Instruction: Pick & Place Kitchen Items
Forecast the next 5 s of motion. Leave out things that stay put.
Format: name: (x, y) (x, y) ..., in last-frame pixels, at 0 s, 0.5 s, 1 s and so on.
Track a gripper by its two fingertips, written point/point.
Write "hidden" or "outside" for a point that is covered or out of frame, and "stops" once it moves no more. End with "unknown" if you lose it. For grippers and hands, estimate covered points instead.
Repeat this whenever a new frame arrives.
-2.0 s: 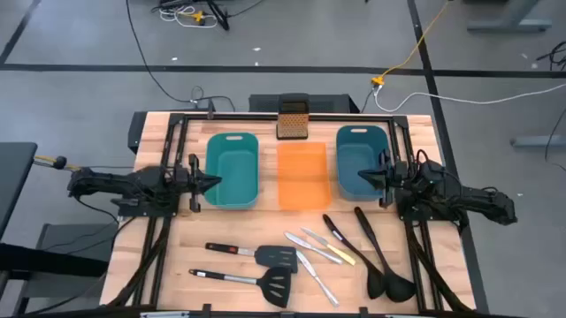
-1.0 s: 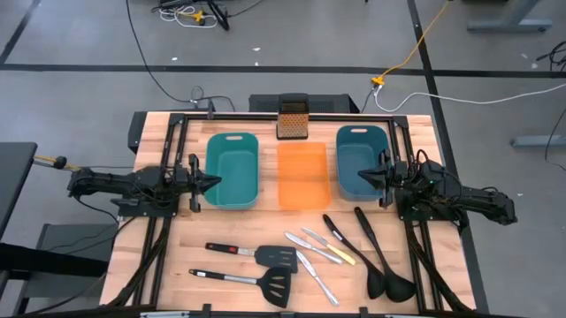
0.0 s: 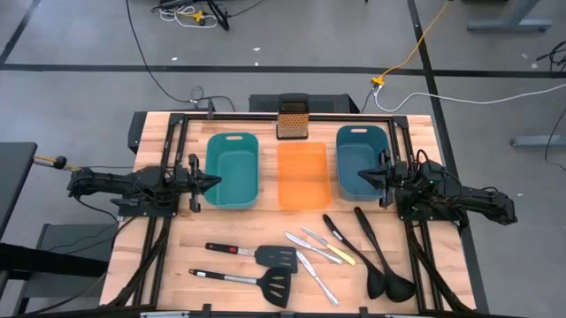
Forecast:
robot's left gripper: (222, 179)/(222, 180) (222, 179)/(222, 180) (222, 180)/(222, 181) (221, 176)/(221, 177) (220, 179)/(220, 180) (231, 189)/(231, 190) (228, 238)/(227, 247) (229, 272)/(227, 282) (234, 274)/(232, 288) (234, 272)/(231, 286) (233, 272)/(231, 281)

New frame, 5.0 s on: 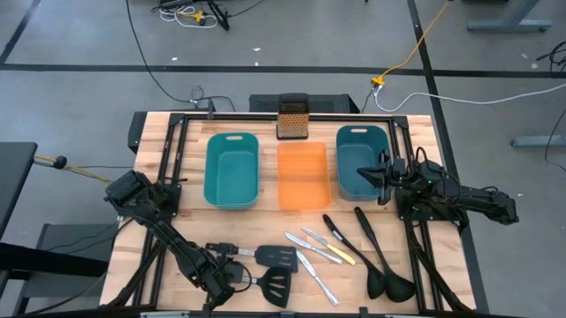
black slotted spatula: (251, 283) (254, 284) (263, 282) (252, 253) (242, 225) (233, 200) (235, 143) (237, 136) (227, 148) (227, 161) (229, 167)
robot's left gripper: (233, 272)/(231, 281) (232, 279)/(231, 283) (239, 271)/(237, 275) (237, 243)/(235, 249) (224, 210)/(223, 215) (219, 199)/(218, 204) (214, 147)/(215, 152) (212, 131)/(212, 135) (199, 134)/(197, 137) (213, 152)/(210, 155) (217, 154)/(214, 157)

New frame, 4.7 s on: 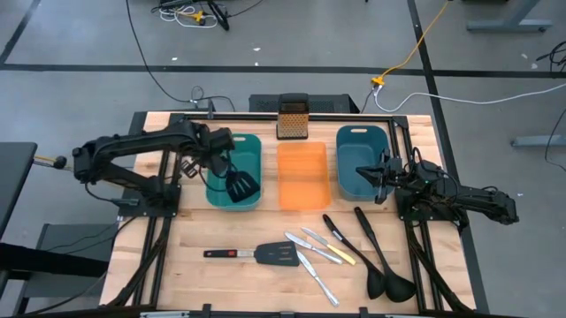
robot's left gripper: (215, 155)/(211, 158) (218, 151)/(215, 154) (217, 150)/(214, 152) (220, 152)/(216, 155) (220, 147)/(214, 153) (229, 157)/(228, 161) (224, 149)/(224, 149) (227, 161)/(227, 161) (228, 168)/(228, 168) stops
robot's right gripper: (356, 170)/(356, 169) (356, 170)/(356, 169) (356, 169)/(356, 168) (356, 169)/(356, 168) (356, 169)/(356, 168) (355, 169)/(356, 168) (356, 169)/(356, 168) (356, 169)/(356, 168) (355, 172)/(355, 171) (360, 165)/(360, 164) (344, 186)/(344, 186)

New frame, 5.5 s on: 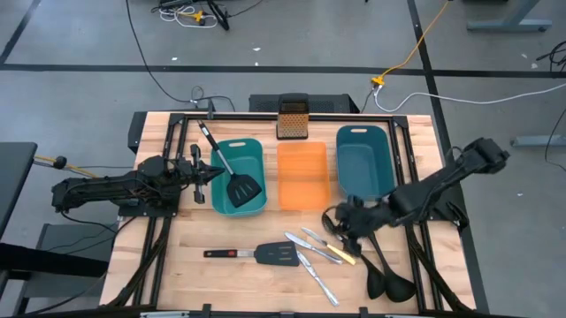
yellow-handled knife: (329, 246) (329, 246) (329, 246) (329, 246) (329, 246) (328, 247) (325, 248) (318, 238) (330, 209) (347, 186) (332, 170)
robot's right gripper: (334, 234)/(334, 233) (335, 260)/(337, 252) (339, 263)/(340, 255) (344, 260)/(346, 252) (345, 262)/(347, 254) (345, 261)/(347, 256) (342, 257)/(343, 253) (330, 250)/(330, 245) (342, 215)/(342, 209) (352, 203)/(352, 198) (352, 184)/(354, 179)

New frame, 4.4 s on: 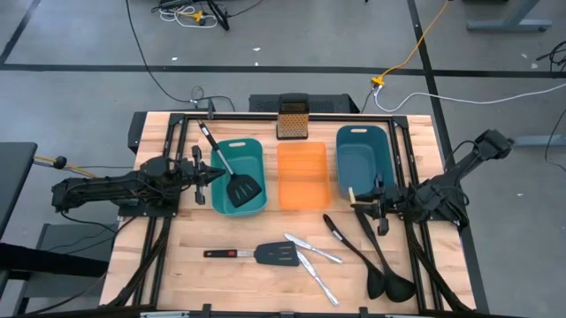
yellow-handled knife: (350, 189) (335, 173) (320, 158) (302, 163) (301, 165) (301, 173) stops
robot's right gripper: (352, 205)/(351, 200) (353, 190)/(354, 186) (336, 172)/(339, 168) (315, 181)/(318, 178) (310, 185)/(313, 183) (310, 192)/(313, 190) (310, 193)/(313, 191) (305, 192)/(311, 188) (301, 176)/(304, 169) (328, 182)/(328, 181) (339, 198)/(339, 198)

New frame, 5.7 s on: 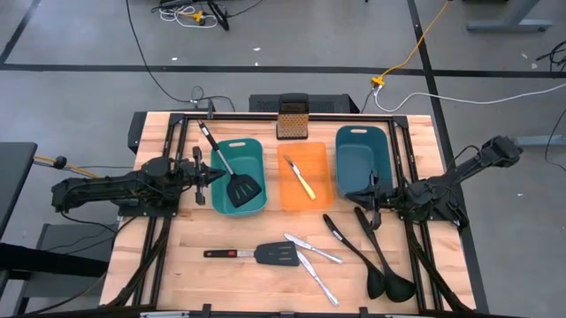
black serving spoon: (359, 258) (359, 258) (359, 258) (359, 258) (359, 257) (357, 252) (351, 231) (362, 221) (368, 197) (373, 169) (376, 152)
robot's right gripper: (345, 197)/(345, 196) (341, 219)/(341, 216) (342, 243)/(345, 235) (343, 246)/(346, 238) (342, 248)/(344, 244) (336, 249)/(336, 247) (338, 222)/(337, 219) (358, 209)/(357, 207) (367, 181)/(367, 178) (376, 141)/(377, 139) (362, 138)/(364, 136)

